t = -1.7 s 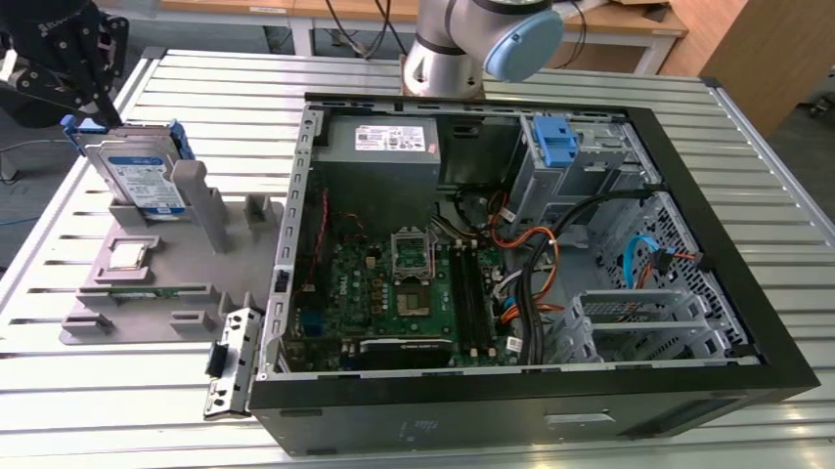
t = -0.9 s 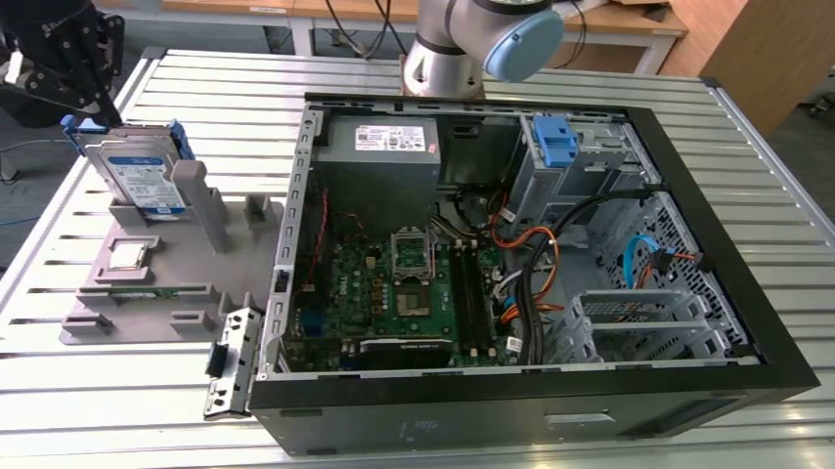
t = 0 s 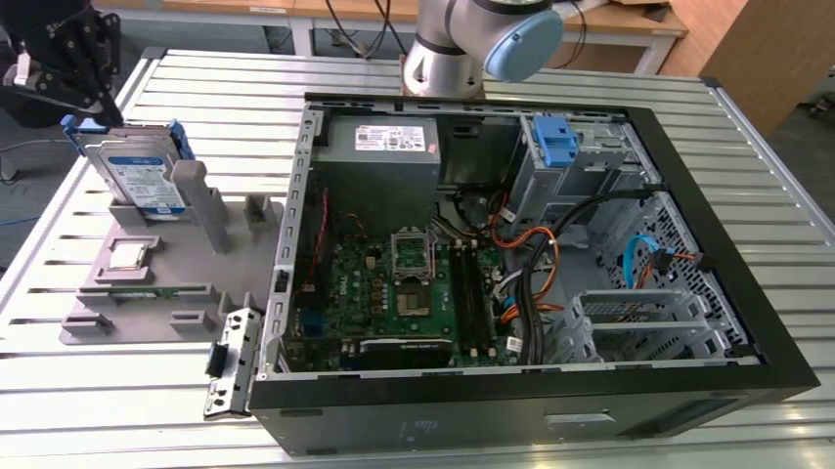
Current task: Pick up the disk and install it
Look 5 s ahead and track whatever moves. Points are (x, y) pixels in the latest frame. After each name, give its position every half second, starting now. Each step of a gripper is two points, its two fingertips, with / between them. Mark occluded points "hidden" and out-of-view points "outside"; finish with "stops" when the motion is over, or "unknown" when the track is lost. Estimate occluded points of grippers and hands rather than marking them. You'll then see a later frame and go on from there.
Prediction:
gripper: (112, 124)/(111, 124) (114, 124)/(113, 124) (114, 124)/(114, 124) (114, 124)/(114, 124) (115, 125)/(115, 125) (118, 125)/(118, 125) (119, 127)/(119, 127) (119, 127)/(119, 127) (120, 125)/(118, 128) (124, 119)/(114, 135) (126, 113)/(110, 139)

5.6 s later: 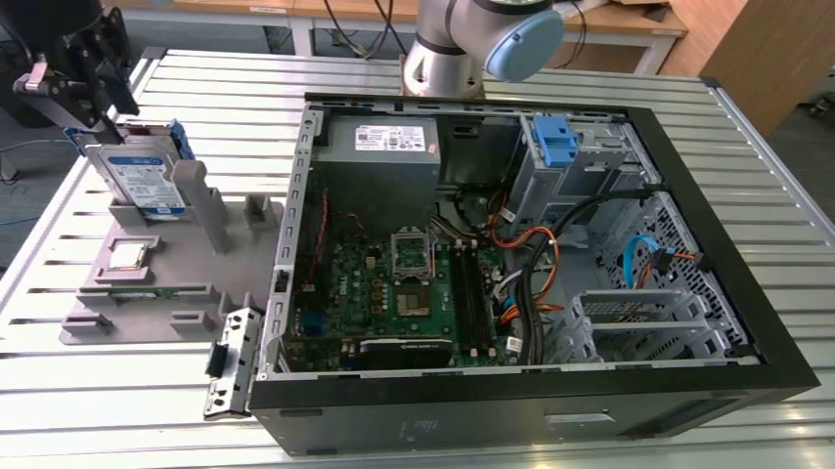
gripper: (129, 115)/(112, 142) (132, 120)/(116, 147) (136, 126)/(120, 153) (139, 131)/(123, 158) stops

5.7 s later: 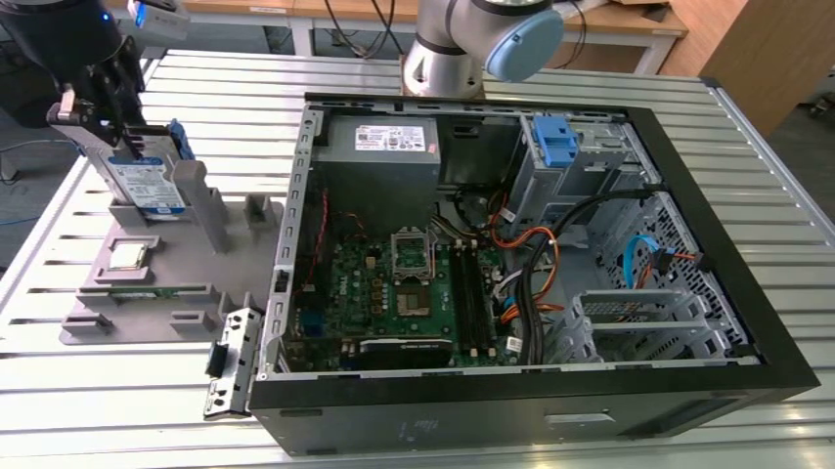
gripper: (141, 136)/(130, 159) (141, 137)/(131, 159) (141, 136)/(131, 159) (141, 136)/(131, 159) (141, 138)/(132, 157) (140, 140)/(133, 156) (140, 140)/(133, 156) (140, 140)/(133, 156) (139, 138)/(132, 154) (135, 129)/(127, 146) (129, 120)/(121, 136)

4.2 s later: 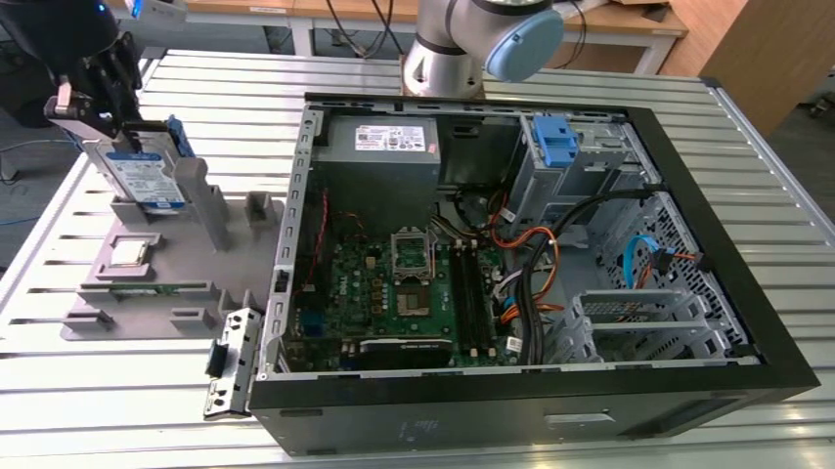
hard disk in blue caddy: (140, 167) (138, 162) (136, 157) (134, 154) (134, 153) (132, 147) (128, 140) (124, 131) (119, 121) (115, 112) (110, 103)
gripper: (138, 135)/(130, 151) (132, 125)/(124, 141) (129, 120)/(121, 136) (129, 119)/(121, 135) (128, 118)/(120, 134) (125, 113)/(117, 129) (120, 103)/(111, 119) (112, 89)/(103, 105) (105, 76)/(95, 92) (97, 62)/(87, 79) (96, 61)/(86, 77)

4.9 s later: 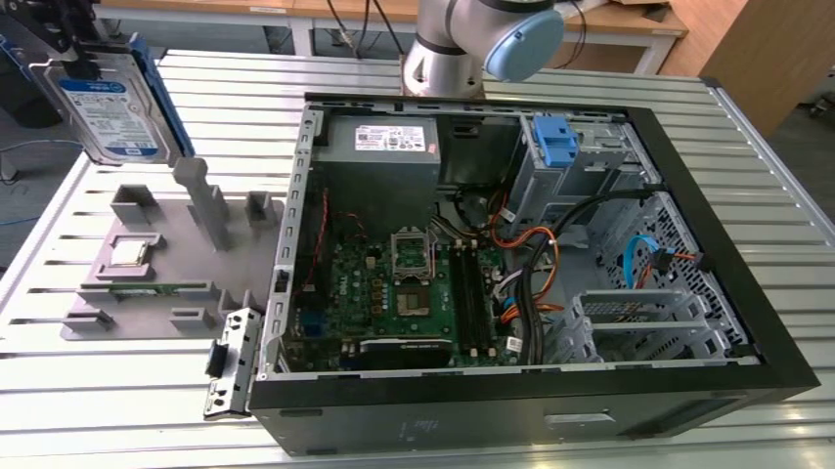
hard disk in blue caddy: (111, 104) (108, 100) (105, 94) (101, 86) (96, 78) (91, 70) (92, 65) (102, 65) (115, 65) (130, 65) (148, 66)
gripper: (96, 61)/(86, 77) (95, 59)/(85, 75) (90, 50)/(79, 66) (83, 36)/(71, 52) (73, 20)/(61, 36) (69, 12)/(57, 28) (71, 12)/(58, 28) (82, 13)/(70, 29) (96, 13)/(84, 30) (111, 14)/(100, 30) (130, 15)/(120, 31)

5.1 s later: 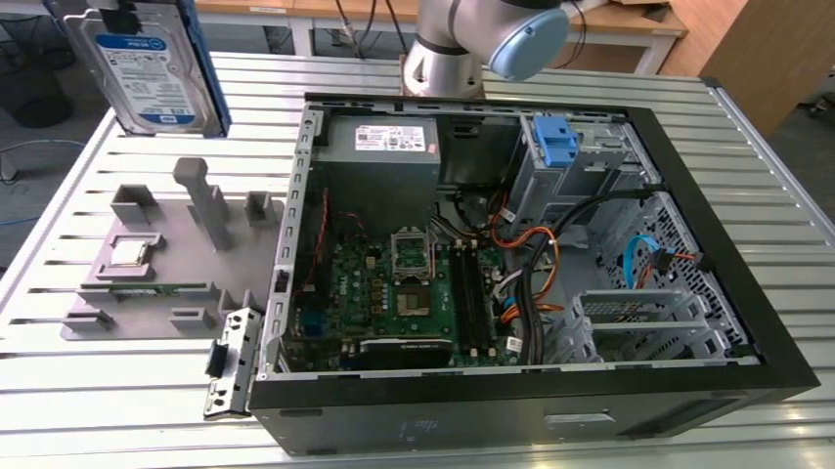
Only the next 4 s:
hard disk in blue caddy: (151, 66) (165, 67) (172, 64) (168, 56) (164, 48) (173, 48) (181, 47) (189, 47) (207, 48)
gripper: (134, 15)/(124, 31) (153, 16)/(144, 32) (157, 16)/(148, 32) (153, 5)/(144, 21) outside/(138, 8) outside/(137, 4) outside/(148, 5) outside/(164, 6) outside/(182, 7)

